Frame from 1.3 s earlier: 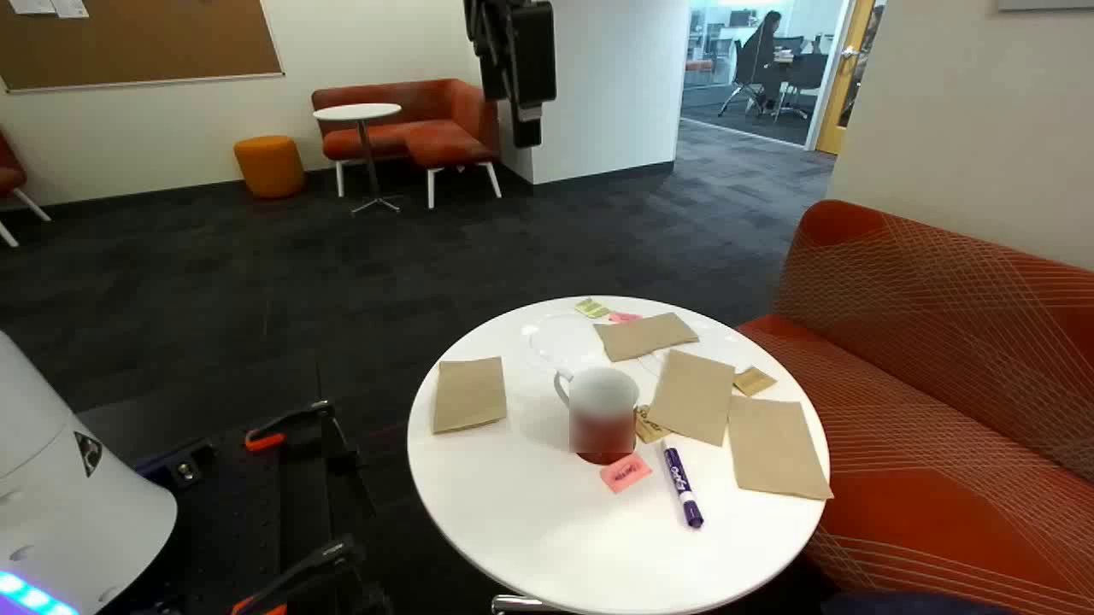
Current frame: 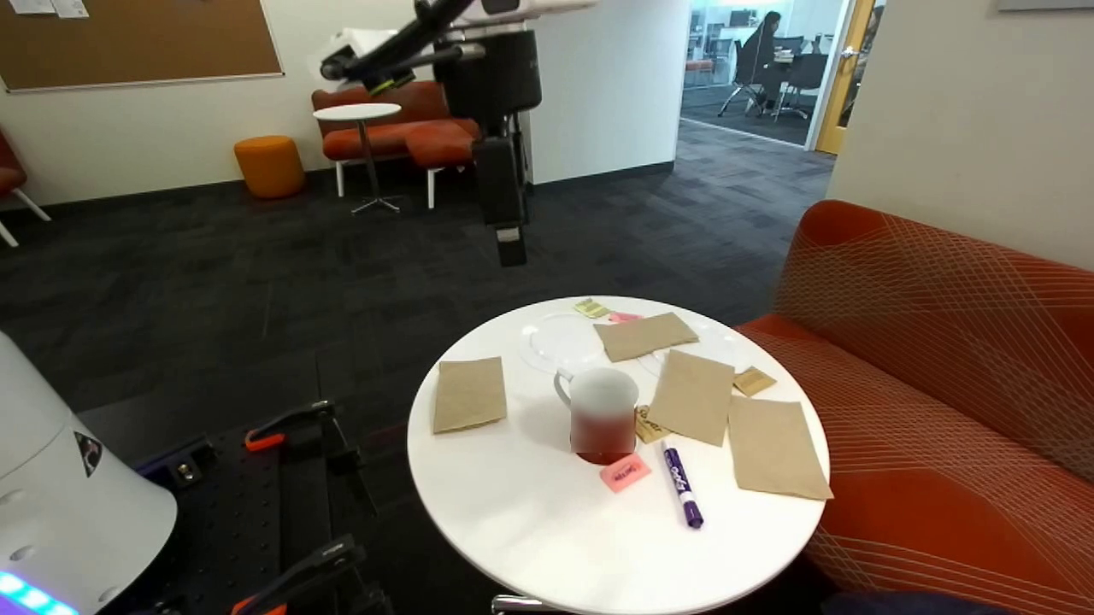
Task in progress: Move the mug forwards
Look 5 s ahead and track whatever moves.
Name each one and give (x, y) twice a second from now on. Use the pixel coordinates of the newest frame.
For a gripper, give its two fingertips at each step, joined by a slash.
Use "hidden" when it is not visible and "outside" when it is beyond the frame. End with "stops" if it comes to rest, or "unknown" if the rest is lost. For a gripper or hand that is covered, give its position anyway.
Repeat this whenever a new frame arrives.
gripper: (519, 264)/(520, 226) (515, 340)/(523, 292) (548, 383)/(553, 329) (580, 405)/(584, 351) (611, 406)/(613, 358) (612, 417)/(616, 370) (601, 431)/(609, 384) (590, 444)/(599, 397) (585, 451)/(591, 422) (589, 441)/(590, 436) (582, 436)/(583, 431)

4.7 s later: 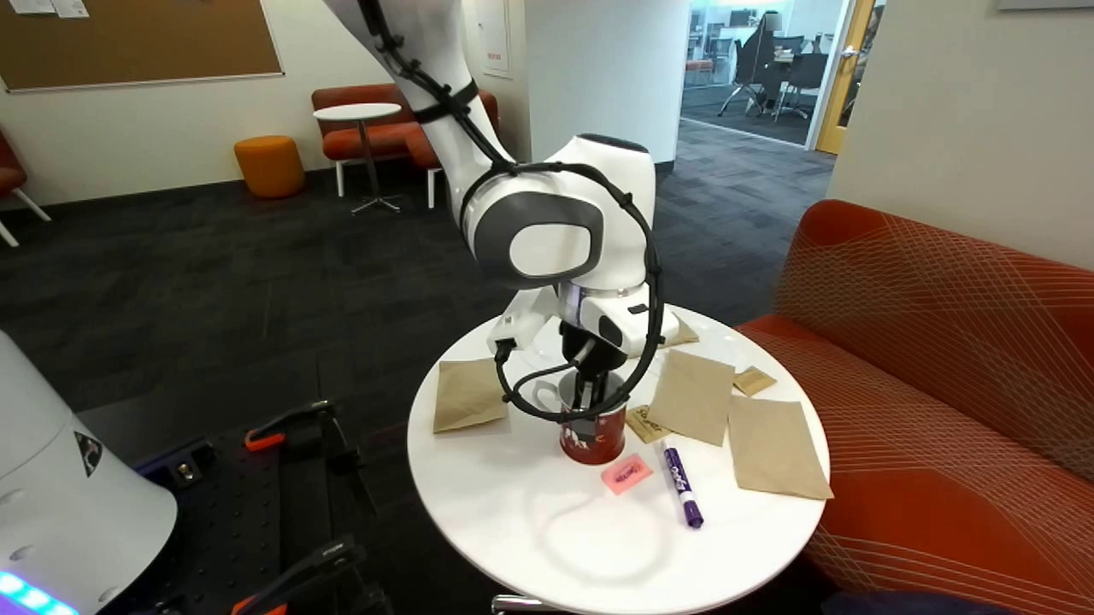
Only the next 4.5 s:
red and white mug: (591, 417) (572, 414) (548, 436) (529, 453) (518, 458) (507, 462) (497, 466) stops
gripper: (588, 440)/(589, 435) (570, 436)/(572, 431) (543, 460)/(544, 454) (520, 479)/(523, 474) (508, 483)/(510, 477) (482, 502)/(491, 487) (460, 518)/(489, 473) (472, 482)/(507, 430) (484, 394)/(517, 341) (501, 295)/(514, 243)

